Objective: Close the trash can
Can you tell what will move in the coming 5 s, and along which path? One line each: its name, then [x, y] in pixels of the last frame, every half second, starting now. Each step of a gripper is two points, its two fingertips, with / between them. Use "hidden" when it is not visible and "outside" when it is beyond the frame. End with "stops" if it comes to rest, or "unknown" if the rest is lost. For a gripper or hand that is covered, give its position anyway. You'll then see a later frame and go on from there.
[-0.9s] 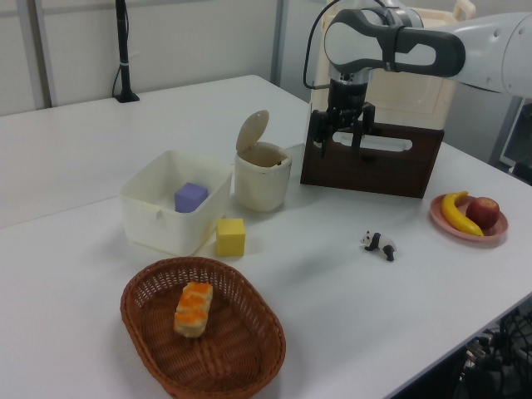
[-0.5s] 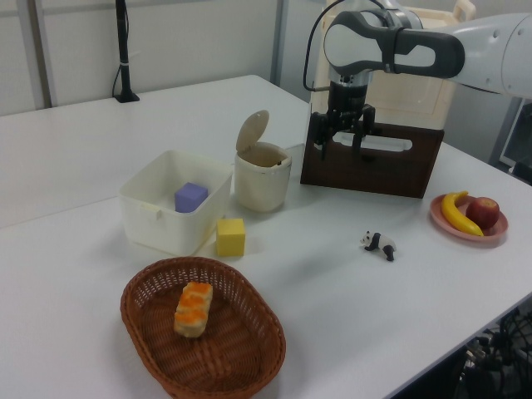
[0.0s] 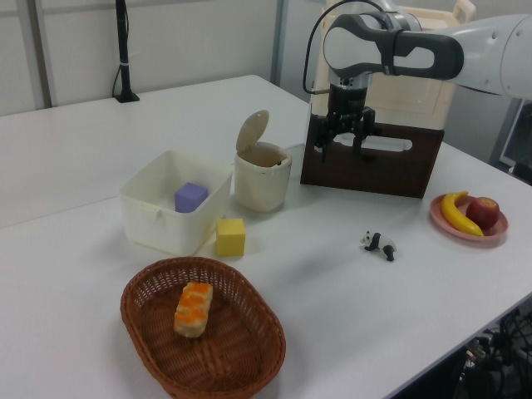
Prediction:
cream trash can lid: [253, 131] [253, 131] [253, 131] [253, 131] [253, 131] [253, 131] [254, 132] [259, 137] [262, 147] [263, 155] [263, 155]
gripper: [354, 154]/[322, 160] [354, 155]/[322, 161] [344, 161]/[332, 163] [318, 122]/[317, 122] [275, 95]/[275, 95] [258, 93]/[258, 93] [254, 102]/[253, 102] [261, 119]/[261, 119] [267, 145]/[267, 145] [269, 160]/[269, 160] [273, 154]/[271, 155]

